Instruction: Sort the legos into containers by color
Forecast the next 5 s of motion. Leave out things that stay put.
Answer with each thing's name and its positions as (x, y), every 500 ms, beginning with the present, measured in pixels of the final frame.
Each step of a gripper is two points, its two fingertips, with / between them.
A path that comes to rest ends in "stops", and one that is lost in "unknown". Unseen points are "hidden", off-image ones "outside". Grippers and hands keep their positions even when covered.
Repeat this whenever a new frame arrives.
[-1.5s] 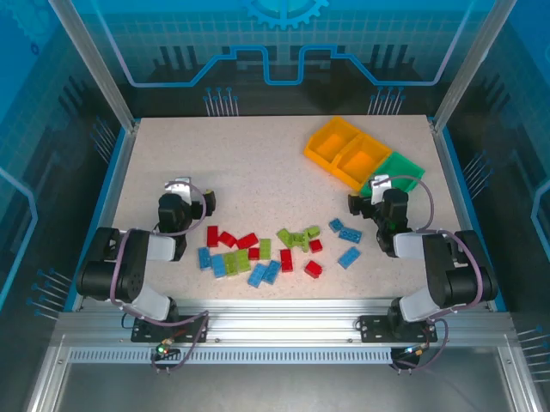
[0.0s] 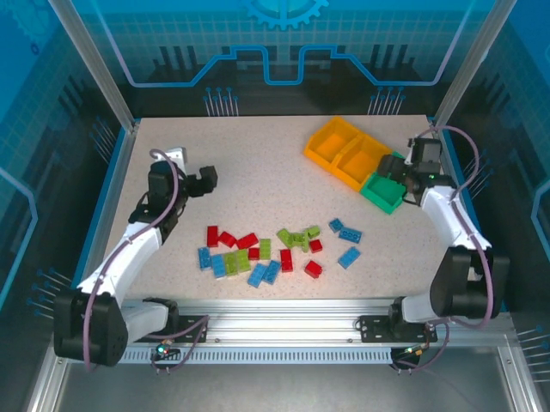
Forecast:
joined orange and green three-bin container: (363, 162) (351, 165) (339, 168) (316, 172) (300, 178) (294, 180) stops
long red lego brick: (212, 236) (212, 236) (212, 236) (212, 236) (212, 236) (212, 236) (213, 236) (218, 223) (225, 197) (251, 175) (256, 175)
robot's left gripper: (179, 174)/(209, 169) (182, 209)/(211, 202) (181, 217)/(210, 208) (181, 224)/(210, 215) (192, 236)/(219, 229) (200, 236)/(221, 231) (206, 234)/(219, 231) (209, 233)/(217, 230) (218, 194)/(227, 191) (248, 171)/(256, 170) (247, 169)/(262, 165)
robot's right gripper: (385, 165)/(412, 174) (399, 196)/(418, 207) (396, 191)/(400, 193) (370, 188)/(373, 188) (349, 185)/(351, 185) (340, 182)/(359, 182) (347, 184)/(367, 185) (350, 190)/(370, 191) (344, 199)/(364, 199) (323, 220)/(343, 218) (313, 236)/(332, 232)

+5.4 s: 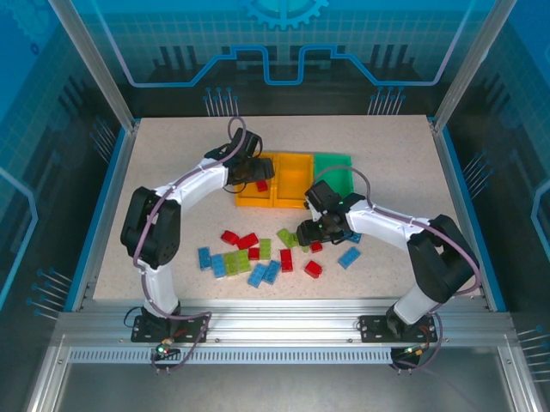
medium red lego brick: (229, 238) (229, 238) (229, 238) (229, 238) (229, 238) (229, 238) (230, 238) (231, 225) (232, 210) (246, 183) (255, 187)
long lime green lego brick: (305, 241) (307, 241) (308, 233) (296, 183) (293, 183) (289, 185) (290, 186) hidden hidden hidden (290, 186)
robot's left gripper: (245, 176)/(267, 172) (235, 185)/(258, 180) (224, 195)/(249, 189) (214, 212)/(239, 206) (210, 234)/(235, 226) (217, 245)/(240, 231) (221, 248)/(240, 235) (224, 243)/(233, 236) (227, 219)/(235, 214) (245, 175)/(253, 172) (245, 174)/(264, 166)
robot's right gripper: (303, 239)/(321, 236) (304, 239)/(313, 238) (303, 228)/(307, 227) (293, 179)/(296, 179) (290, 177)/(294, 177) (285, 178)/(299, 178) (287, 177)/(304, 177) (289, 180)/(306, 179) (285, 203)/(301, 199) (274, 231)/(289, 222) (273, 239)/(288, 230)

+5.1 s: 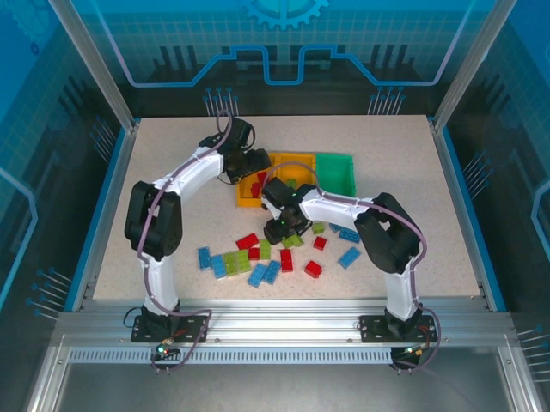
long red lego brick: (247, 241) (247, 241) (247, 241) (247, 241) (247, 241) (247, 242) (247, 243) (250, 241) (251, 233) (254, 218) (258, 204)
long lime green lego brick: (284, 238) (287, 216) (290, 193) (297, 181) (302, 189) stops
robot's left gripper: (244, 175)/(264, 166) (231, 179)/(254, 167) (211, 202)/(235, 190) (208, 232)/(234, 222) (217, 243)/(243, 232) (229, 247)/(255, 234) (235, 246)/(259, 234) (238, 245)/(258, 236) (242, 239)/(259, 232) (240, 200)/(258, 193) (242, 178)/(261, 171)
robot's right gripper: (273, 238)/(287, 230) (277, 235)/(284, 230) (274, 204)/(281, 201) (290, 171)/(299, 169) (286, 178)/(304, 175) (287, 173)/(308, 170) (303, 185)/(324, 183) (323, 205)/(346, 202) (329, 214)/(352, 213) (317, 226)/(340, 225) (313, 239)/(334, 241)

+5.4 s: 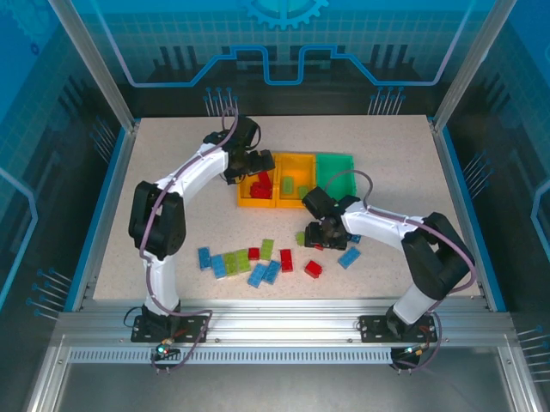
small square red lego brick: (320, 243) (320, 243) hidden hidden (253, 176) (252, 179) (252, 179) (252, 179) hidden hidden hidden
small square red lego brick: (253, 254) (253, 254) (253, 254) (253, 254) (253, 254) (253, 254) (253, 254) (255, 254) (254, 235) (252, 212) (250, 189)
robot's left gripper: (240, 178)/(267, 168) (231, 184)/(260, 174) (219, 210)/(247, 200) (222, 228)/(251, 221) (237, 239)/(265, 237) (246, 248)/(269, 248) (246, 252)/(266, 252) (248, 252)/(266, 252) (254, 251)/(265, 251) (248, 243)/(258, 243) (250, 184)/(260, 183)
robot's right gripper: (312, 243)/(332, 245) (318, 245)/(328, 246) (294, 209)/(303, 209) (257, 177)/(265, 178) (253, 170)/(270, 172) (263, 172)/(283, 174) (284, 178)/(304, 181) (291, 182)/(312, 186) (296, 183)/(317, 187) (301, 189)/(322, 192) (292, 221)/(314, 220)

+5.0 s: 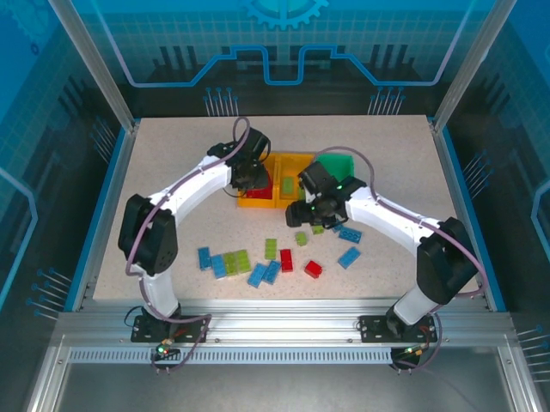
chunky red lego brick: (314, 269) (314, 269) (314, 269) (314, 270) (304, 254) (276, 203) (262, 179) stops
robot's left gripper: (250, 185)/(260, 183) (253, 176)/(263, 174) (251, 178)/(269, 175) (247, 175)/(275, 167) (235, 189)/(262, 180) (218, 213)/(246, 203) (216, 231)/(244, 222) (210, 243)/(239, 234) (222, 254)/(253, 249) (227, 252)/(257, 245) (226, 251)/(256, 244)
robot's right gripper: (292, 220)/(314, 219) (283, 247)/(304, 243) (301, 264)/(320, 251) (304, 274)/(319, 262) (302, 264)/(309, 259) (270, 188)/(279, 188) (259, 177)/(267, 179) (251, 172)/(271, 176) (276, 190)/(297, 191) (296, 233)/(311, 230) (298, 237)/(305, 235)

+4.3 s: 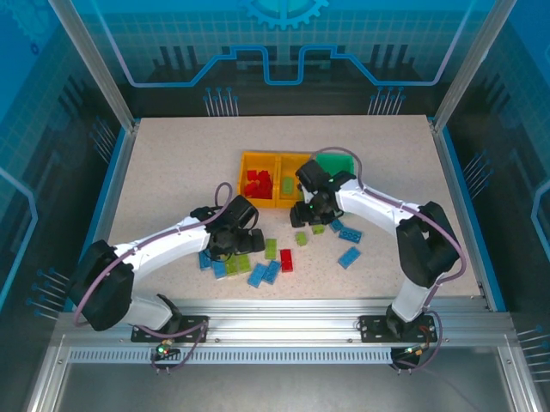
small lime green lego brick: (301, 239) (304, 239) (307, 239) (307, 239) (307, 239) hidden hidden hidden (297, 183) stops
robot's left gripper: (227, 253)/(257, 247) (227, 251)/(257, 245) (226, 251)/(256, 244) (225, 252)/(255, 245) (224, 254)/(254, 247) (224, 254)/(254, 247) (224, 254)/(254, 246) (225, 254)/(254, 246) (238, 253)/(268, 249) (270, 254)/(300, 253) (280, 256)/(299, 256)
robot's right gripper: (297, 223)/(313, 221) (297, 237)/(308, 233) (297, 232)/(303, 230) (291, 238)/(308, 228) (296, 248)/(308, 235) (304, 245)/(308, 240) (298, 209)/(304, 206) (294, 178)/(301, 177) (287, 178)/(307, 178) (315, 173)/(337, 176) (339, 185)/(361, 190)

